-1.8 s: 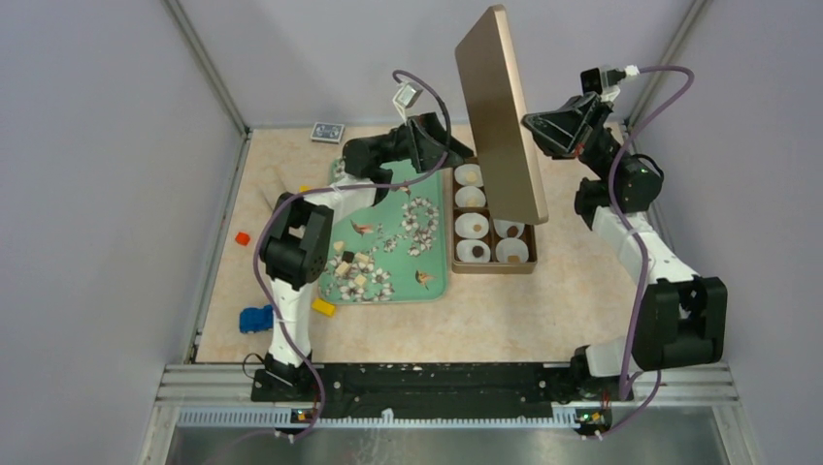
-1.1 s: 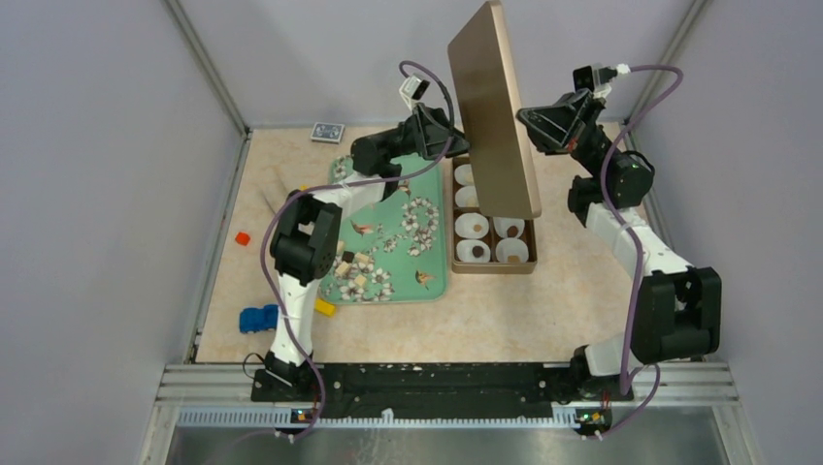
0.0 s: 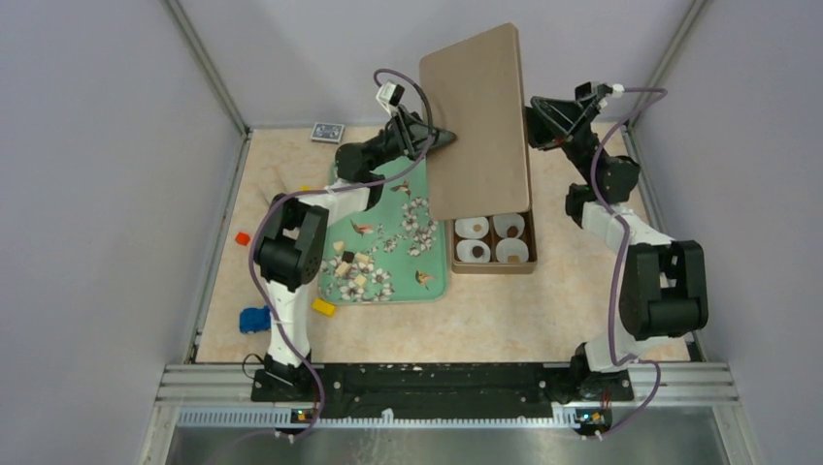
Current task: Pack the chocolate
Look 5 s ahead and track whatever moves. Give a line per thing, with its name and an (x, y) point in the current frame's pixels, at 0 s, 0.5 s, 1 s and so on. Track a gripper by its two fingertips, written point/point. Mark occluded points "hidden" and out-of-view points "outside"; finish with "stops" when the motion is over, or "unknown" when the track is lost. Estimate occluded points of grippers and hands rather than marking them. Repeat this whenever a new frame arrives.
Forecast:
gold box lid: (477, 125) (475, 153) (472, 170) (468, 168) (476, 173) (488, 169) (493, 169) (494, 171) (493, 185) (490, 195) (490, 199)
robot's left gripper: (460, 137)/(454, 134) (457, 133)/(455, 132) (455, 137)/(453, 136) (449, 135)/(447, 134) (441, 143)/(436, 135) (436, 164)/(442, 151) (434, 174)/(442, 160) (429, 184)/(443, 171) (434, 191)/(454, 182) (437, 195)/(456, 187) (442, 197)/(455, 192)
robot's right gripper: (530, 98)/(514, 105) (524, 115)/(502, 128) (504, 147)/(501, 153) (495, 175)/(495, 177) (507, 172)/(506, 174) (516, 160)/(514, 162) (518, 156)/(516, 158) (517, 157)/(516, 160) (512, 175)/(511, 178) (510, 181)/(509, 185) (511, 187)/(510, 190)

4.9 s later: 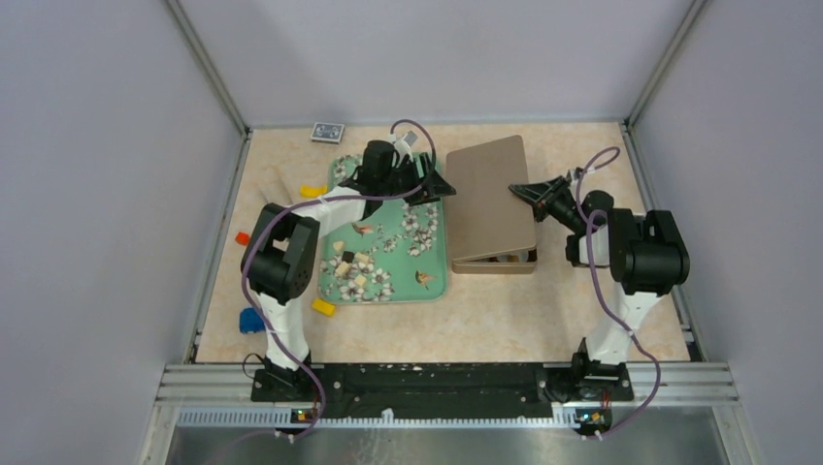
gold box lid: (490, 199) (492, 199) (492, 202) (492, 204) (494, 205) (496, 207) (498, 208) stops
robot's left gripper: (441, 198)/(455, 191) (448, 203)/(456, 199) (449, 205)/(457, 201) (451, 206)/(457, 203) (453, 217)/(460, 214) (456, 215)/(462, 212) (458, 213)/(465, 211) stops
robot's right gripper: (510, 186)/(509, 189) (515, 188)/(514, 191) (514, 190)/(513, 193) (514, 192)/(513, 195) (518, 193)/(516, 200) (520, 191)/(522, 208) (524, 196)/(534, 213) (530, 200)/(547, 218) (531, 207)/(551, 224) (531, 209)/(556, 224) (515, 222)/(543, 231)

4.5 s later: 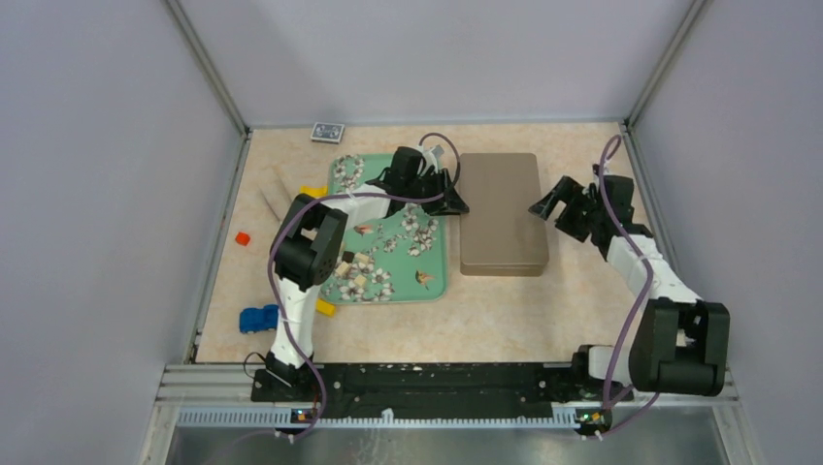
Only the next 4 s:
robot's left gripper: (462, 212)/(469, 210) (464, 213)/(471, 210) (464, 213)/(472, 211) (461, 214)/(472, 210) (459, 203)/(471, 200) (409, 172)/(423, 166) (369, 190)/(384, 182) (352, 185)/(370, 180) (354, 190)/(372, 184)
robot's right gripper: (530, 209)/(555, 223) (516, 225)/(544, 234) (517, 206)/(545, 216) (499, 155)/(526, 165) (482, 155)/(509, 163) (451, 132)/(479, 138) (439, 151)/(465, 156) (468, 131)/(498, 137) (489, 144)/(519, 152)

